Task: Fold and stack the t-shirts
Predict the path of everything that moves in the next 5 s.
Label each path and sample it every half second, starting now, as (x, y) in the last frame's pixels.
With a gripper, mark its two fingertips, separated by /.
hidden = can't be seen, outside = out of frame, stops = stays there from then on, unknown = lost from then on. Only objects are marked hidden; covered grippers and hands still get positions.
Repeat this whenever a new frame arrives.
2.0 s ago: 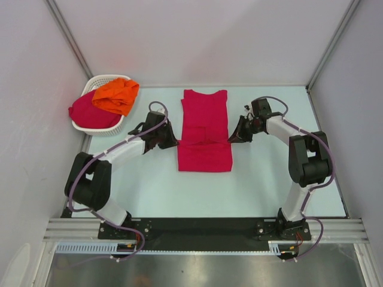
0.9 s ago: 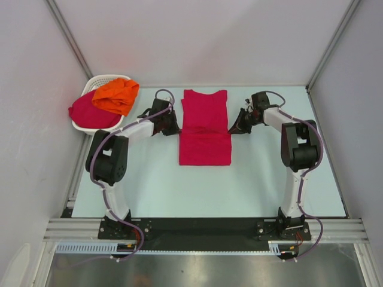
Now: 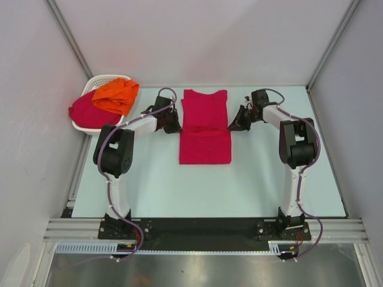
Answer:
crimson t-shirt: (205, 127) (205, 127) (205, 127) (205, 127) (205, 127) (205, 127) (205, 127) (205, 127) (205, 127) (205, 127) (207, 139)
robot's left gripper: (182, 131)/(182, 131) (175, 125)/(191, 122) (168, 117)/(183, 113) (179, 127)/(192, 120) (184, 121)/(196, 114) (163, 99)/(179, 93) (161, 162)/(175, 158) (169, 168)/(179, 163) (177, 164)/(184, 161) (180, 162)/(182, 161) (177, 167)/(177, 167)
robot's right gripper: (229, 129)/(229, 129) (223, 118)/(235, 127) (210, 123)/(222, 128) (203, 120)/(214, 127) (208, 112)/(218, 120) (217, 86)/(231, 93) (228, 162)/(243, 168) (227, 164)/(239, 169) (225, 160)/(233, 165) (227, 161)/(228, 162) (230, 170)/(230, 170)

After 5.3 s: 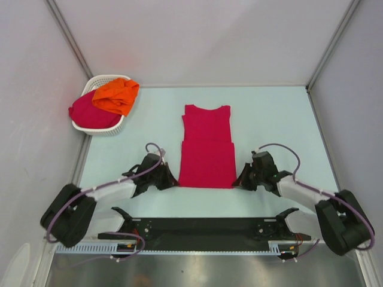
crimson t-shirt: (208, 148) (208, 155) (207, 150) (207, 143) (207, 140) (207, 138) (207, 136) stops
robot's left gripper: (178, 184)/(178, 184) (174, 189)/(174, 189) (176, 175)/(176, 175) (178, 152)/(178, 152) (179, 134)/(179, 134) (180, 124)/(180, 124) (181, 117)/(181, 117) (181, 113)/(181, 113) (181, 114)/(182, 114) (169, 99)/(184, 95) (180, 114)/(189, 106)
robot's right gripper: (233, 185)/(233, 185) (236, 194)/(236, 194) (234, 175)/(234, 175) (235, 152)/(235, 152) (232, 136)/(232, 136) (231, 124)/(231, 124) (230, 119)/(230, 119) (229, 117)/(229, 117) (228, 117)/(229, 118) (223, 96)/(235, 105) (211, 108)/(220, 118)

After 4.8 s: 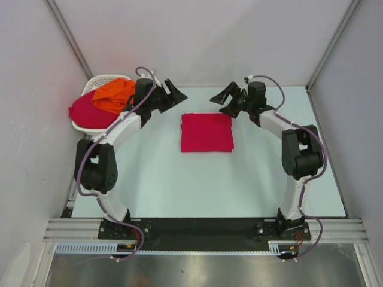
crimson t-shirt: (207, 133) (207, 133) (207, 133) (207, 133) (207, 133) (207, 133) (208, 132) (223, 124) (247, 112) (269, 106) (273, 105)
robot's left gripper: (175, 104)/(187, 97) (182, 116)/(191, 108) (164, 104)/(180, 99) (154, 129)/(171, 125) (149, 141)/(167, 135) (150, 133)/(167, 128) (150, 130)/(168, 125) (146, 124)/(165, 120) (142, 110)/(161, 105) (143, 98)/(162, 94) (146, 93)/(165, 89)
robot's right gripper: (212, 100)/(220, 109) (216, 103)/(225, 113) (226, 102)/(240, 110) (224, 121)/(241, 125) (222, 123)/(238, 128) (219, 126)/(233, 130) (222, 127)/(228, 129) (239, 119)/(240, 120) (262, 108)/(264, 108) (287, 102)/(289, 102) (287, 86)/(304, 93)

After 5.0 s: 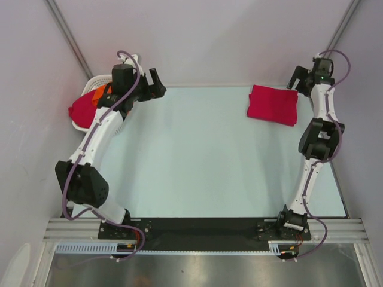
robot's left gripper: (146, 93)/(165, 89) (150, 109)/(167, 106) (147, 115)/(165, 113) (147, 116)/(165, 113) (147, 116)/(165, 114) (147, 116)/(165, 114) (146, 115)/(164, 113) (141, 118)/(159, 114) (141, 124)/(159, 119) (141, 128)/(159, 123) (140, 130)/(158, 125)
robot's right gripper: (287, 88)/(304, 94) (230, 96)/(248, 99) (236, 109)/(252, 107) (244, 112)/(259, 109) (250, 113)/(265, 110) (255, 114)/(271, 113) (245, 100)/(264, 99) (265, 113)/(282, 123) (267, 122)/(282, 135) (268, 94)/(285, 103) (252, 116)/(271, 124)

